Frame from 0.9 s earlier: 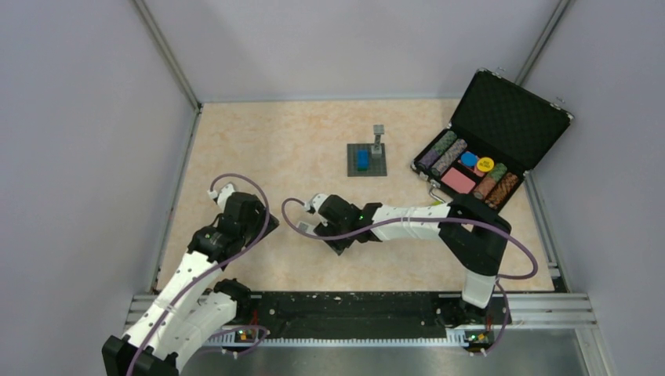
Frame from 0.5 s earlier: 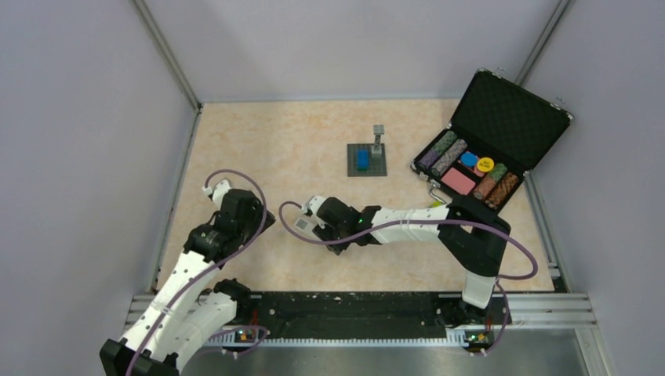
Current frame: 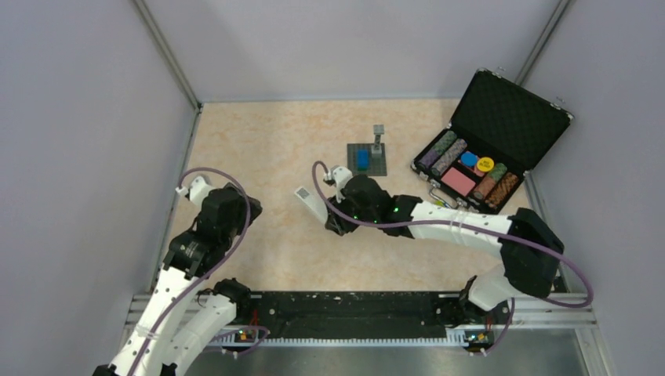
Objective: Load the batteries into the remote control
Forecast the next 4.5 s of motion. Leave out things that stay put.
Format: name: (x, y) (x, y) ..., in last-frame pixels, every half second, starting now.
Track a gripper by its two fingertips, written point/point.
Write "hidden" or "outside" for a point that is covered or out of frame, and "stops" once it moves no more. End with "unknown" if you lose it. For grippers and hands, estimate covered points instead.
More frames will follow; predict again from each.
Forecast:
white remote control: (313, 206) (302, 188) (297, 181) (293, 178) (289, 174) (270, 196) (262, 207) (268, 205) stops
robot's left gripper: (242, 216)/(257, 202) (290, 174)/(305, 171) (282, 168)/(297, 169) (290, 165)/(301, 163) (297, 166)/(301, 164) (261, 191)/(271, 184) (256, 208)/(267, 205) (260, 208)/(273, 204) (248, 209)/(275, 200) (220, 206)/(250, 194)
robot's right gripper: (328, 224)/(335, 218) (310, 209)/(315, 208) (304, 200)/(307, 200) (303, 195)/(303, 196) (301, 193)/(303, 196) (338, 198)/(360, 205) (365, 204)/(391, 210) (377, 202)/(404, 209) (393, 202)/(422, 211) (481, 180)/(509, 196)

